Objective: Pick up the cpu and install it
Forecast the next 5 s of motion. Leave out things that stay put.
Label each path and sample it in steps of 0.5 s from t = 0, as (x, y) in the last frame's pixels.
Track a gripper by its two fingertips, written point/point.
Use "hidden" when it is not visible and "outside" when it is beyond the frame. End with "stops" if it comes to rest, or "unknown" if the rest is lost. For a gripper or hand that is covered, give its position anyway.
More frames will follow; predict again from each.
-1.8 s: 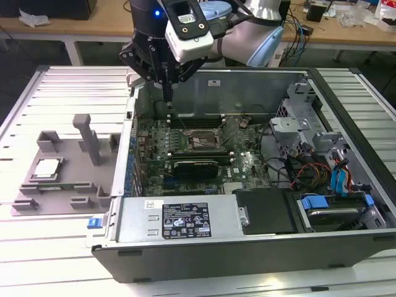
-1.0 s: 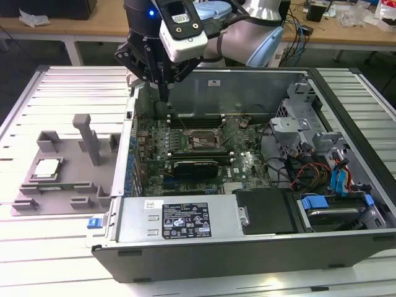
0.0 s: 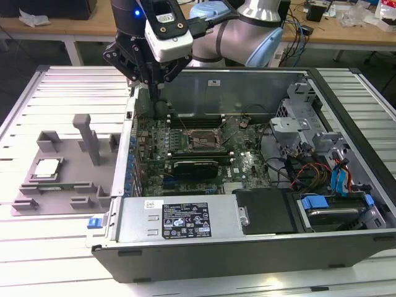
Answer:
gripper: (155, 102)/(155, 102) (150, 102)/(150, 102) (143, 102)/(143, 102) (137, 103)/(137, 103) (132, 103)/(131, 103) (126, 103)/(125, 103) (121, 103)/(121, 103) (115, 103)/(115, 103) (109, 103)/(109, 103) (104, 103)/(103, 103) (96, 103)/(96, 103)

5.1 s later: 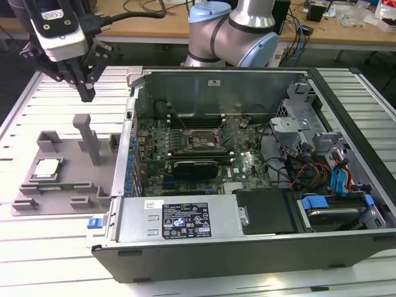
gripper: (95, 103)/(94, 103) (84, 104)/(84, 104) (76, 104)/(76, 104) (71, 104)/(70, 104) (63, 105)/(63, 105) (56, 109)/(55, 109) (50, 114)/(50, 114) (45, 121)/(45, 121) (43, 128)/(42, 128) stops

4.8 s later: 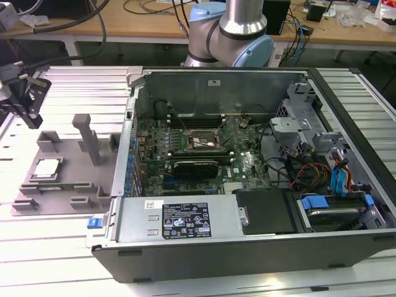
gripper: (42, 130)/(42, 130) (42, 130)/(42, 130) (40, 130)/(40, 130) (37, 130)/(37, 130) (33, 131)/(33, 131) (31, 133)/(31, 133) (34, 137)/(34, 137) (35, 139)/(35, 139) (38, 142)/(37, 142) (40, 147)/(40, 147) (41, 151)/(40, 151)

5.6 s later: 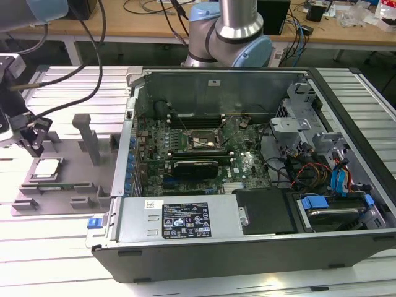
gripper: (44, 157)/(44, 157) (47, 161)/(47, 161) (49, 164)/(48, 164) (49, 164)/(49, 164) (58, 163)/(39, 164) (61, 163)/(35, 164) (63, 166)/(37, 167) (64, 168)/(39, 169) stops

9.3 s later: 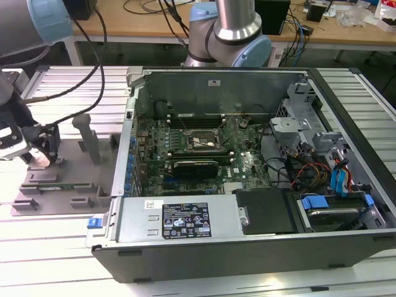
square silver CPU: (40, 161) (37, 156) (33, 152) (30, 148) (28, 145) (26, 144) (25, 142) (23, 140) (21, 138) (19, 135) (15, 131)
gripper: (57, 162)/(37, 163) (51, 152)/(29, 153) (51, 151)/(29, 152) (50, 149)/(28, 150) (48, 146)/(25, 148) (47, 144)/(24, 146) (46, 143)/(23, 144) (45, 141)/(22, 143) (43, 139)/(20, 140) (41, 136)/(17, 137) (39, 133)/(15, 134)

